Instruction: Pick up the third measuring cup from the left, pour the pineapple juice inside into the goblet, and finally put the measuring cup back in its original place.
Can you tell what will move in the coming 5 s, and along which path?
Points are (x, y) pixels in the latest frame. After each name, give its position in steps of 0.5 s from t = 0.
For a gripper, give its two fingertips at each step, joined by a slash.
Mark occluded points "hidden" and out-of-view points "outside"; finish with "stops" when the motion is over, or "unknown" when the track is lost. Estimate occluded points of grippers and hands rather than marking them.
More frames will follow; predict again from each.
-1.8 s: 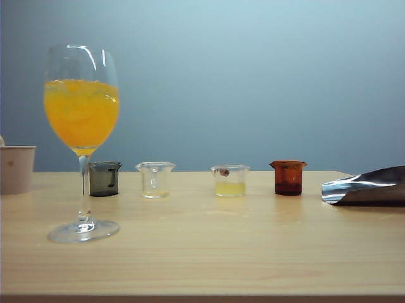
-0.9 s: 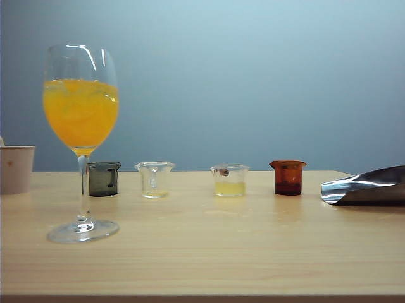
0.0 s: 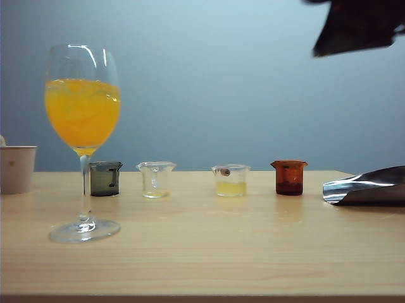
clear measuring cup with wooden handle: (230, 181) (230, 181) (230, 181) (230, 181) (230, 174) (218, 121) (186, 43) (147, 30) (144, 35) (134, 34) (122, 31)
robot's left gripper: outside outside outside (58, 4)/(58, 4) (53, 12)/(53, 12) outside outside outside outside stops
robot's right gripper: (313, 52)/(314, 52) (245, 147)/(262, 148) (204, 182)/(246, 184) (203, 185)/(240, 186) (209, 187)/(233, 187) (196, 123)/(219, 126) (151, 37)/(178, 46) (122, 37)/(151, 39) (122, 50)/(147, 44) (113, 52)/(139, 46) (103, 52)/(125, 39)

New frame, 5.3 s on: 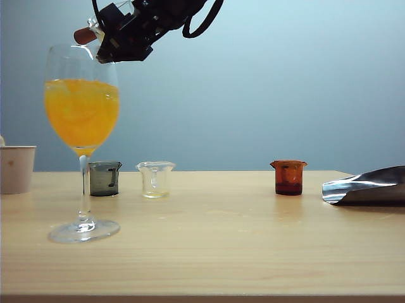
clear measuring cup with wooden handle: (121, 30) (119, 26) (118, 25) (118, 23) (118, 20) (117, 16) (113, 7) (111, 6) (111, 5) (112, 4) (114, 1)
robot's right gripper: (104, 53)/(124, 37) (107, 48)/(125, 30) (109, 47)/(123, 24) (110, 44)/(121, 18) (110, 42)/(119, 15) (110, 40)/(118, 11) (103, 25)/outside (101, 23)/outside (102, 24)/outside (103, 19)/outside (104, 10)/outside

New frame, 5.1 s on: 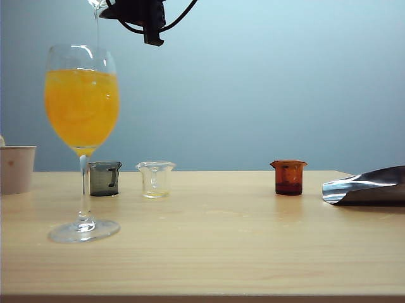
clear measuring cup with wooden handle: (114, 0) (111, 0) hidden (224, 32) (230, 118) (224, 155) (224, 171) (225, 179) (223, 181) stops
robot's right gripper: (102, 9)/outside (101, 9)/outside outside (224, 56)/(252, 55) (213, 132)/(240, 132) (200, 164)/(225, 164) (208, 178)/(232, 177) (210, 186)/(235, 186) (200, 187)/(239, 186) (199, 186)/(238, 188) (205, 185)/(234, 186)

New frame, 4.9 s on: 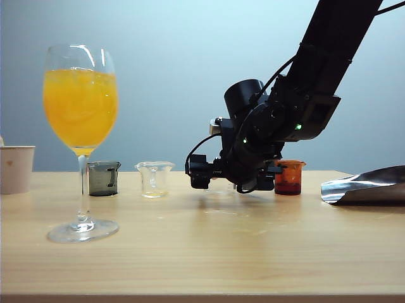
robot's right gripper: (201, 185)/(240, 187) (195, 189)/(234, 191) (194, 191)/(233, 198) (210, 191)/(250, 193) (287, 84)/(289, 84) outside outside outside outside stops

